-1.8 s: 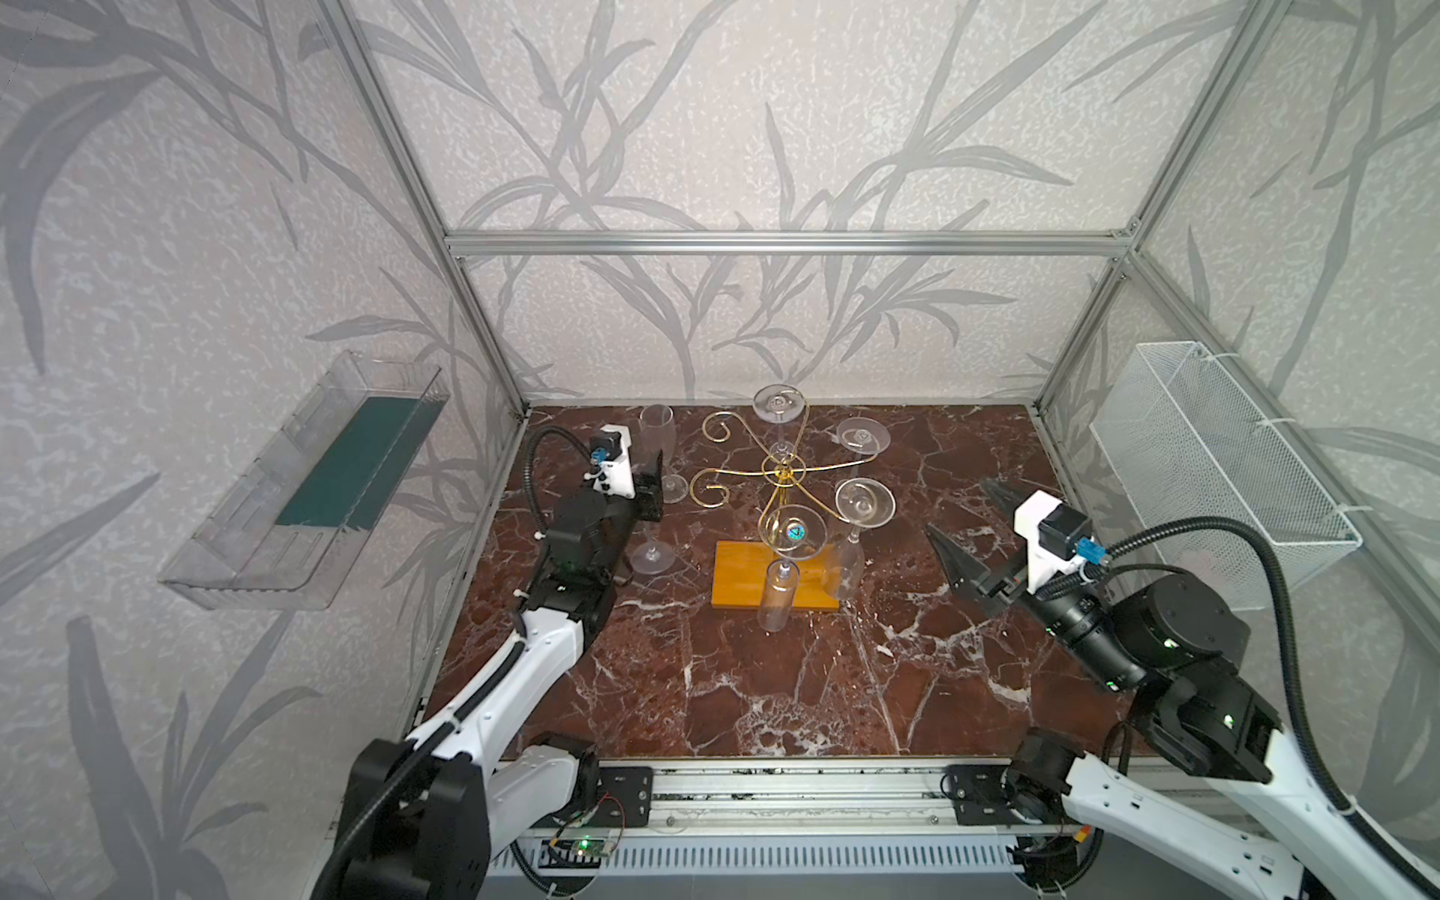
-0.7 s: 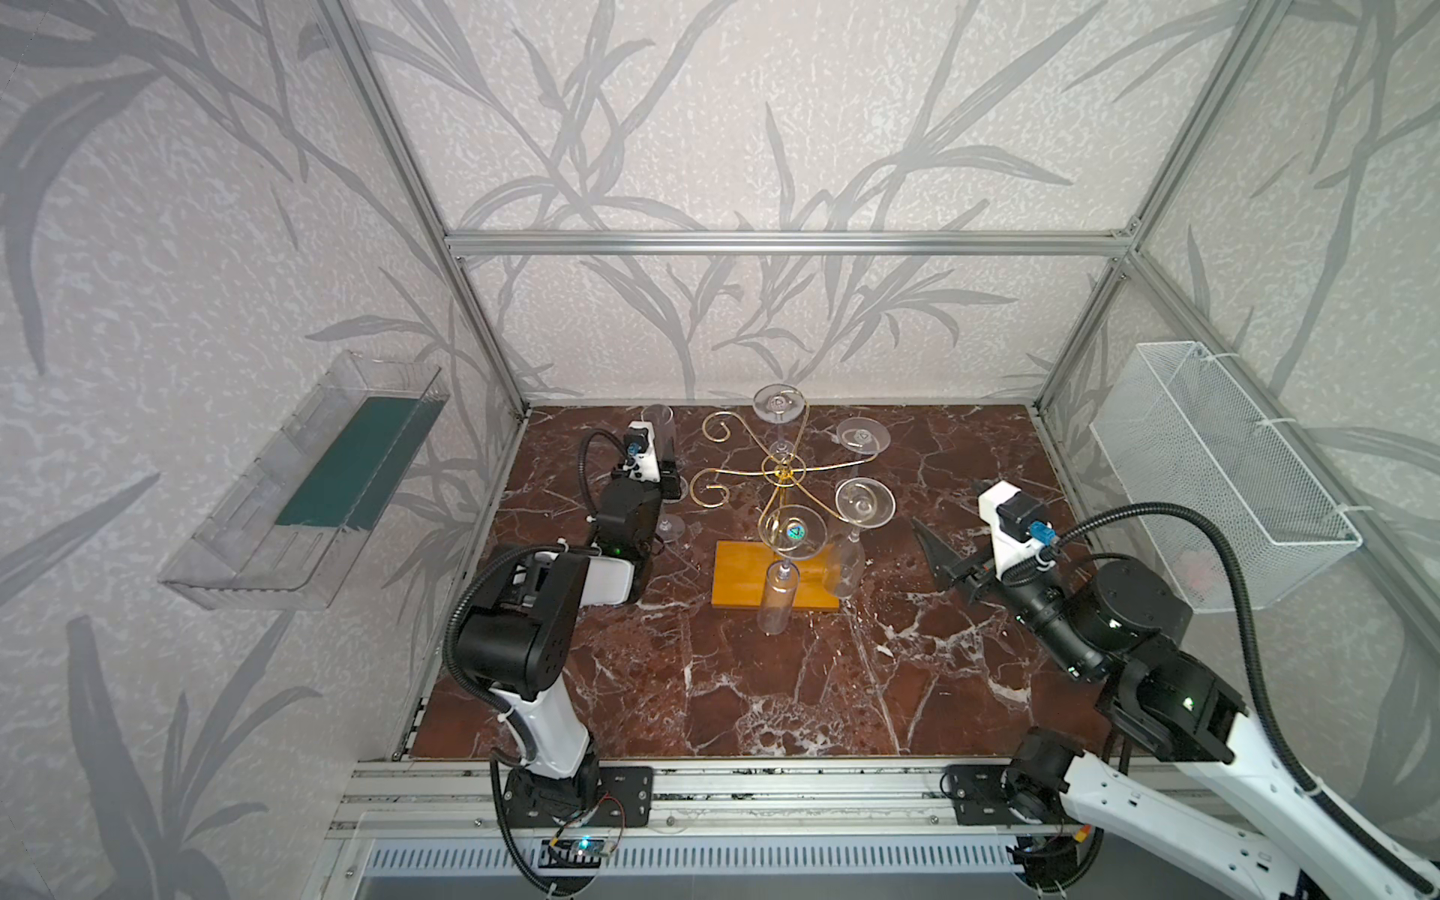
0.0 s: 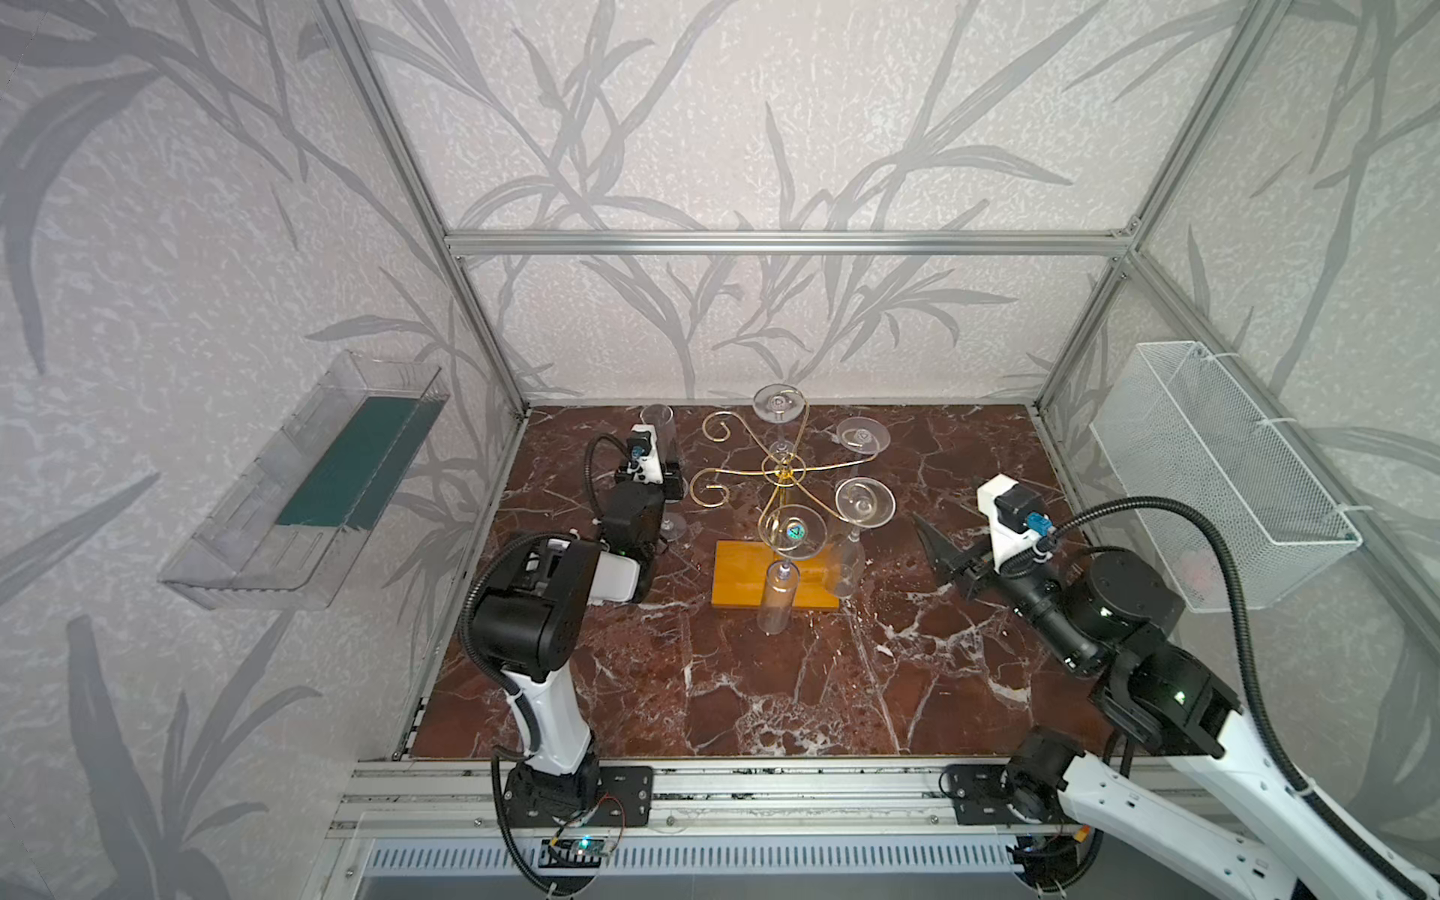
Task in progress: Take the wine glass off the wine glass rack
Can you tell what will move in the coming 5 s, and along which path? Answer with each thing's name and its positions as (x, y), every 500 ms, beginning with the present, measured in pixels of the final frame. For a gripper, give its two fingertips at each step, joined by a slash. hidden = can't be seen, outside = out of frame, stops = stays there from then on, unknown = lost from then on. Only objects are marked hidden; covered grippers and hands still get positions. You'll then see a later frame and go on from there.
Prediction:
left gripper: (652, 468)/(686, 468) (648, 470)/(691, 470) (632, 460)/(689, 462) (609, 450)/(669, 450) (590, 466)/(652, 463) (577, 496)/(641, 492) (569, 511)/(635, 507) (565, 517)/(633, 512) stops
right gripper: (914, 517)/(979, 481) (918, 517)/(983, 481) (920, 517)/(986, 481) (936, 506)/(997, 477) (926, 504)/(971, 484) (895, 512)/(917, 500) (868, 523)/(882, 514) (838, 535)/(853, 527) (808, 547)/(824, 540) stops

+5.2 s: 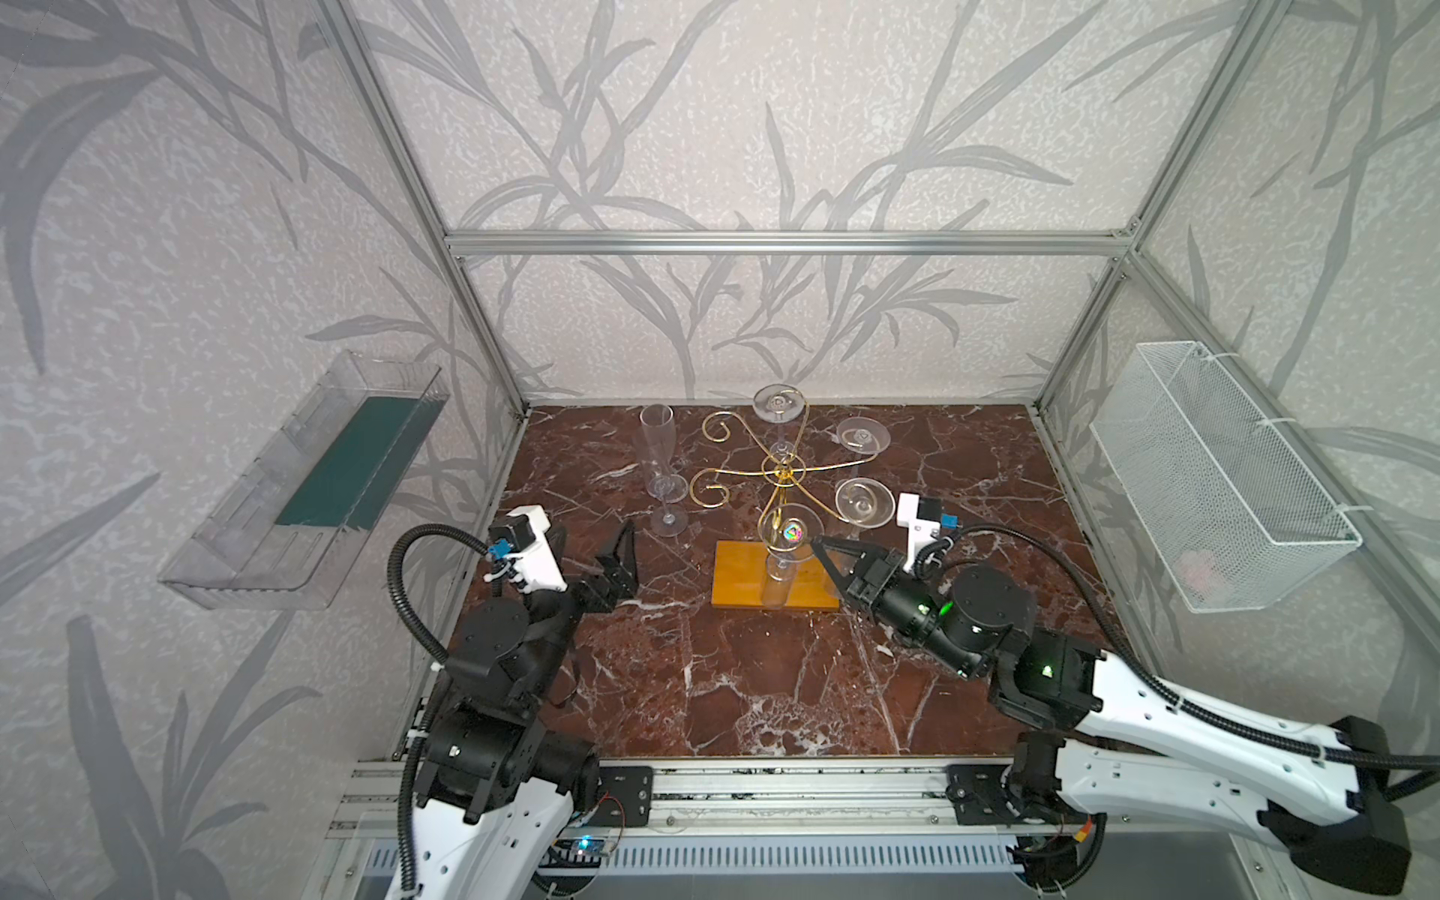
clear wine glass with blue sticker: (783, 556) (787, 556) (788, 559) (775, 558) (769, 543) (779, 526) (810, 524) (822, 564) (831, 589) (874, 593) (921, 515)
right gripper: (810, 542)/(824, 535) (810, 540)/(822, 535) (810, 540)/(819, 535) (799, 536)/(808, 532) (792, 525)/(801, 521) (803, 506)/(812, 503) (838, 507)/(847, 503) (848, 546)/(857, 540) (850, 581)/(859, 574) (889, 594)/(898, 589) (915, 554)/(923, 548)

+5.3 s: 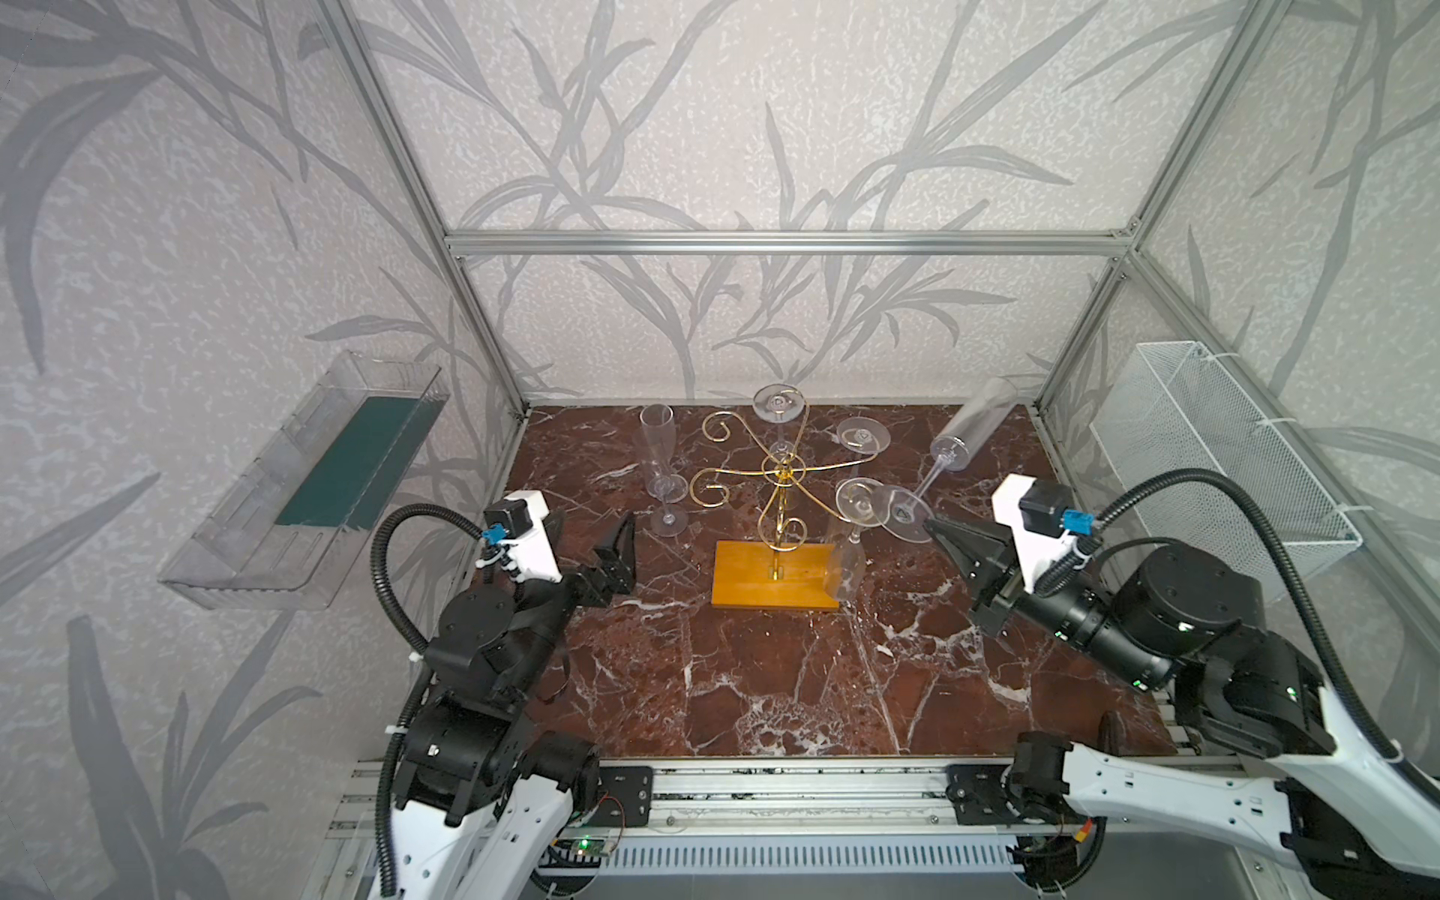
clear wine glass with blue sticker: (947, 457) (899, 407) (845, 406) (788, 423) (781, 421) (778, 421) (727, 414) (778, 441) (792, 444) (805, 447) (843, 432)
left gripper: (567, 511)/(632, 511) (615, 477)/(671, 498) (678, 469)/(718, 499) (747, 470)/(767, 504) (778, 493)/(794, 515) (790, 502)/(796, 508) (747, 488)/(754, 495) (774, 506)/(781, 513) (781, 510)/(788, 517) (787, 514)/(796, 520) (757, 501)/(784, 531)
right gripper: (925, 524)/(932, 517) (880, 528)/(887, 523) (838, 544)/(845, 538) (796, 565)/(803, 556) (785, 560)/(792, 551) (783, 571)/(796, 551) (844, 574)/(896, 493) (828, 479)/(873, 403) (805, 464)/(857, 405) (783, 449)/(841, 407) (806, 425)/(856, 387)

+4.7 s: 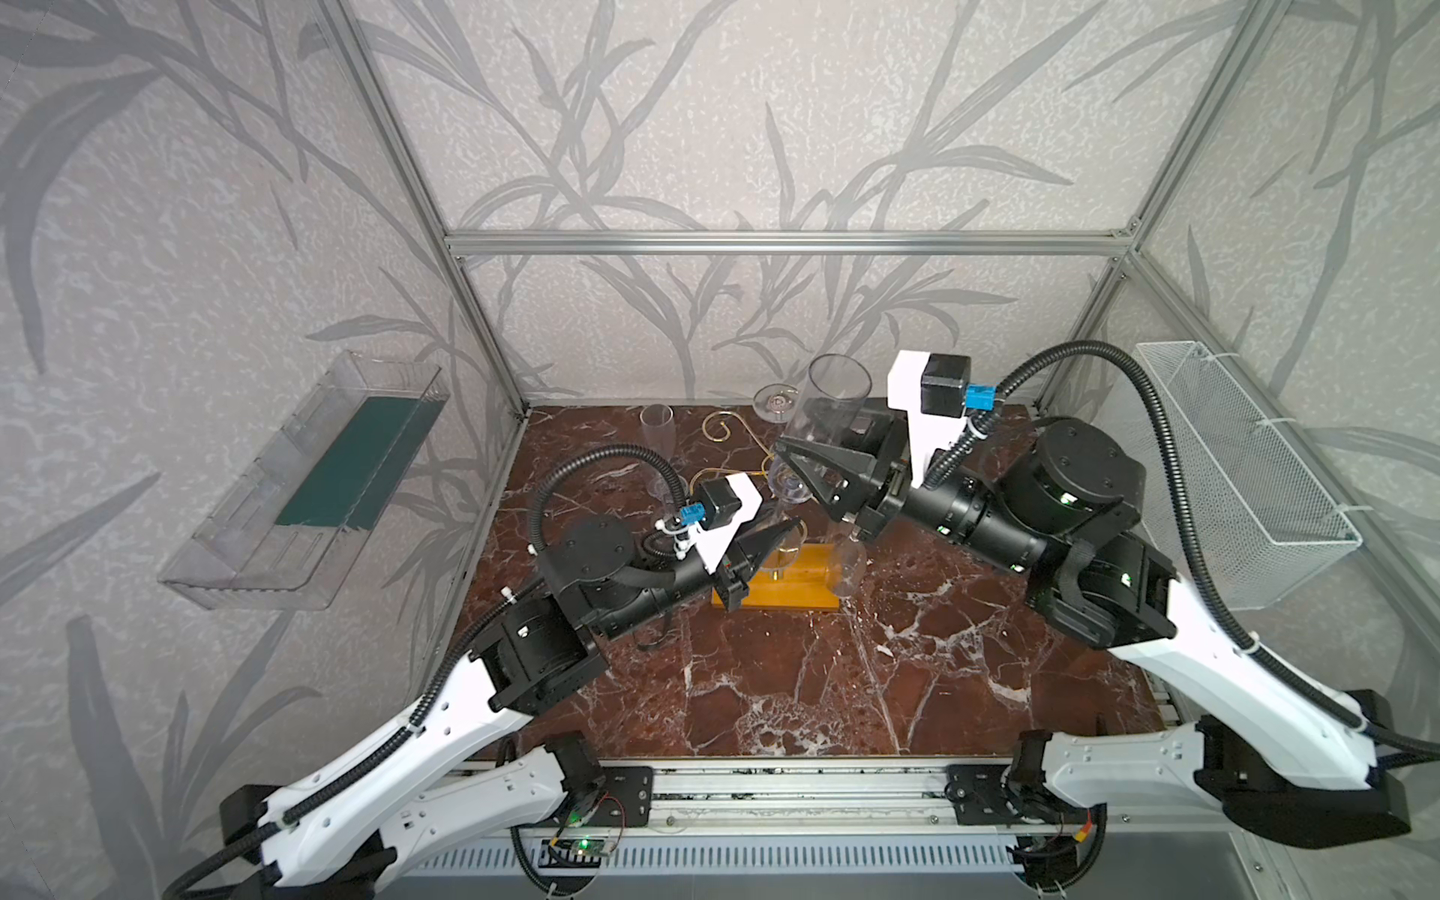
clear wine glass with blue sticker: (810, 448) (878, 412) (929, 405) (974, 444) (928, 508) (893, 500) (875, 483) stops
left gripper: (790, 515)/(799, 522) (731, 488)/(763, 533) (698, 486)/(740, 531) (682, 486)/(726, 528) (671, 489)/(715, 524) (660, 489)/(710, 511) (655, 484)/(706, 502) (655, 484)/(706, 502) (642, 489)/(699, 504) (617, 498)/(680, 511) (603, 508)/(668, 520)
right gripper: (774, 443)/(835, 407) (837, 405)/(878, 362) (898, 373)/(945, 342) (954, 413)/(998, 401) (917, 465)/(950, 459) (882, 470)/(913, 458) (873, 469)/(901, 452) (873, 474)/(904, 450) (877, 466)/(919, 439) (906, 449)/(955, 435) (964, 471)/(994, 467)

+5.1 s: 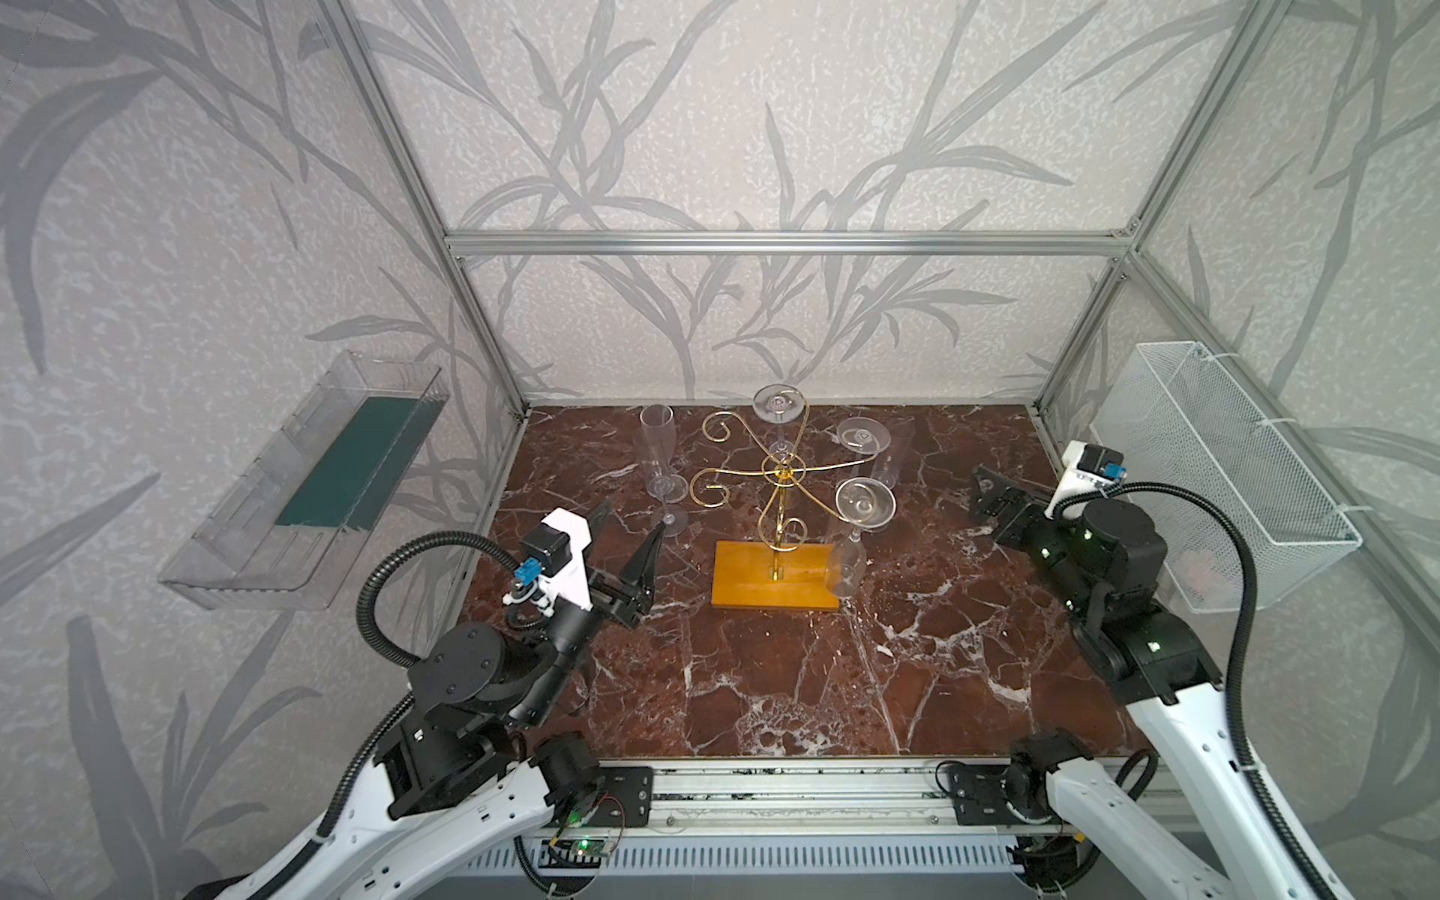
clear wine glass: (853, 538) (853, 538) (853, 538) (853, 538) (853, 538) (851, 536) (848, 533) (851, 530) (853, 527) (838, 520) (829, 492)
left gripper: (601, 511)/(666, 522) (598, 517)/(662, 526) (619, 515)/(670, 535) (619, 514)/(670, 534) (617, 514)/(668, 533) (615, 517)/(663, 534) (612, 520)/(657, 535) (609, 520)/(656, 536) (603, 524)/(651, 538) (599, 526)/(646, 540) (582, 535)/(631, 548)
right gripper: (976, 477)/(1001, 475) (954, 497)/(981, 490) (918, 497)/(938, 488) (886, 496)/(901, 488) (873, 495)/(885, 488) (874, 495)/(884, 488) (875, 495)/(884, 488) (879, 494)/(886, 487) (884, 489)/(893, 482) (863, 486)/(870, 479) (851, 454)/(860, 448)

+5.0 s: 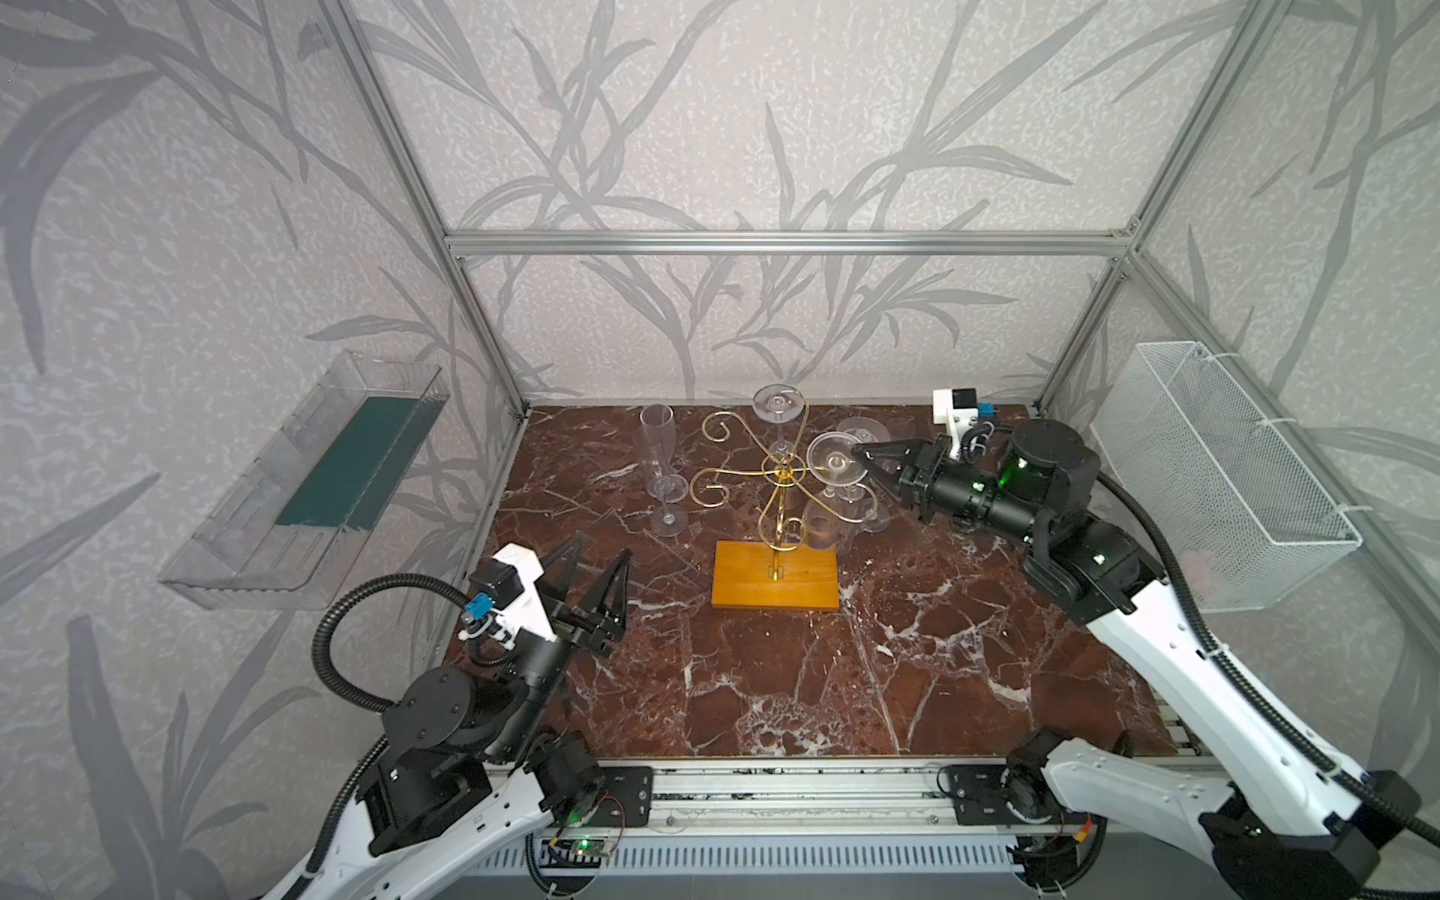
clear wine glass: (828, 490) (849, 486) (878, 504) (922, 499) (944, 481) (921, 479) (879, 488) (850, 496) (823, 510) (814, 514) (812, 515)
left gripper: (580, 535)/(630, 549) (574, 540)/(623, 553) (574, 540)/(623, 553) (574, 540)/(623, 553) (584, 536)/(634, 550) (624, 527)/(672, 546) (690, 524)/(733, 551) (764, 528)/(799, 565) (810, 537)/(835, 570) (827, 549)/(844, 566) (837, 556)/(844, 565)
right gripper: (850, 452)/(860, 445) (877, 450)/(886, 444) (917, 468)/(926, 464) (957, 471)/(966, 467) (958, 472)/(967, 466) (921, 517)/(930, 511) (882, 569)/(890, 561) (862, 601)/(869, 592) (836, 619)/(842, 610) (824, 626)/(831, 616) (819, 628)/(828, 614)

